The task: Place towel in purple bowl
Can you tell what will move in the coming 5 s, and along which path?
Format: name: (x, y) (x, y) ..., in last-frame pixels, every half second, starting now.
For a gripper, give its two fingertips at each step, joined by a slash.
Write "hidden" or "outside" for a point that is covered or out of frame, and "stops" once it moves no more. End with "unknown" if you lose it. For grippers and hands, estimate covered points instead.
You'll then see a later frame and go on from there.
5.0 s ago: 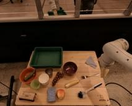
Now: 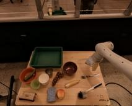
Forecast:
robot's right gripper: (93, 70)/(91, 58) (93, 69)/(91, 58) (93, 69)/(91, 58) (93, 69)/(91, 58) (94, 69)/(91, 58) (94, 69)/(91, 58) (95, 69)/(92, 58) (95, 69)/(92, 58) (95, 69)/(92, 58) (94, 68)/(92, 57) (92, 67)/(91, 59)

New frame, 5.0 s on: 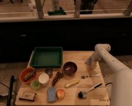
gray towel: (91, 62) (89, 63) (88, 63) (86, 63) (84, 64) (83, 64) (81, 64) (79, 65) (78, 65) (76, 65) (74, 66)
robot's right gripper: (92, 67)/(91, 59) (92, 64)/(91, 62) (92, 63)/(92, 62) (92, 62)/(92, 61) (93, 61)/(92, 61) (91, 61)/(91, 61) (88, 62)/(88, 61) (85, 63)/(84, 63) (81, 64)/(81, 64) (79, 65)/(78, 64) (76, 66)/(75, 65)

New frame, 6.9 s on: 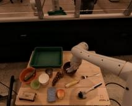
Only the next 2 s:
robot's right gripper: (73, 69)/(73, 69) (73, 70)/(72, 69) (75, 71)/(69, 67) (78, 72)/(67, 64) (78, 71)/(67, 64)

